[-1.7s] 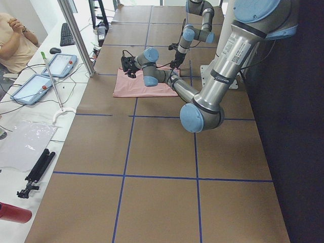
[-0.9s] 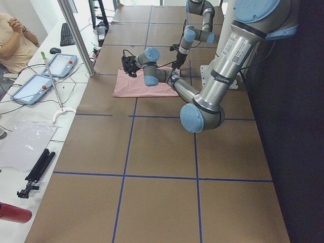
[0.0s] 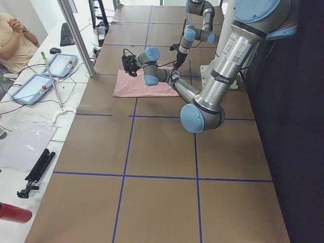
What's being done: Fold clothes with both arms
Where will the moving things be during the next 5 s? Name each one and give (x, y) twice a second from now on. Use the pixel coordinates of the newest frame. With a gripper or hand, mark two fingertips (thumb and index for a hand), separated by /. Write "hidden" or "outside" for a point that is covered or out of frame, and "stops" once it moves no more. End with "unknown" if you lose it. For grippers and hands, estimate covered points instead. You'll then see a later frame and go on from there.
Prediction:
pink cloth: (147, 83) (148, 82) (149, 82) (150, 81) (151, 80) (151, 80) (151, 80) (154, 79) stops
hand on the left: (11, 24)/(9, 21) (11, 24)/(9, 21) (11, 24)/(9, 21) (11, 24)/(9, 21) (11, 24)/(9, 21) (11, 24)/(9, 21) (11, 24)/(9, 20) (7, 21)/(7, 17) (3, 18)/(6, 15) stops
robot's left gripper: (127, 73)/(126, 68) (130, 74)/(128, 69) (143, 81)/(141, 76) (168, 88)/(165, 83) (180, 92)/(177, 87) (185, 96)/(181, 91) (186, 96)/(183, 92) (185, 93)/(184, 93) (189, 79)/(188, 79) (184, 68)/(184, 68) (166, 71)/(166, 71)
robot's right gripper: (175, 72)/(176, 72) (175, 69)/(175, 69) (177, 68)/(177, 68) (178, 68)/(179, 68) (179, 67)/(179, 67) (179, 67)/(179, 67) (179, 67)/(179, 67) (179, 66)/(179, 66) (184, 62)/(184, 62) (182, 50)/(182, 50) (160, 54)/(161, 54)

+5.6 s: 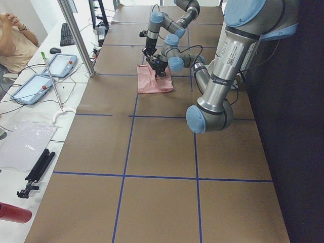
robot's left gripper: (156, 77)/(156, 77) (150, 78)/(150, 78) (137, 86)/(137, 86) (125, 95)/(123, 87) (128, 109)/(129, 97) (120, 141)/(129, 128) (122, 155)/(132, 140) (139, 167)/(146, 150) (155, 175)/(163, 159) (160, 181)/(168, 164) (159, 175)/(167, 159)
robot's right gripper: (147, 61)/(147, 61) (143, 59)/(143, 59) (136, 64)/(137, 64) (125, 58)/(131, 56) (128, 38)/(133, 36) (136, 16)/(138, 12) (150, 3)/outside (163, 4)/(163, 1) (165, 6)/(164, 2) stops

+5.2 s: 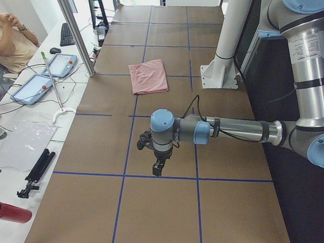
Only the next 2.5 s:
robot's left gripper: (159, 175)/(167, 159) (156, 175)/(163, 159) (150, 170)/(156, 153) (149, 164)/(155, 147) (148, 161)/(155, 144) (148, 159)/(155, 143)

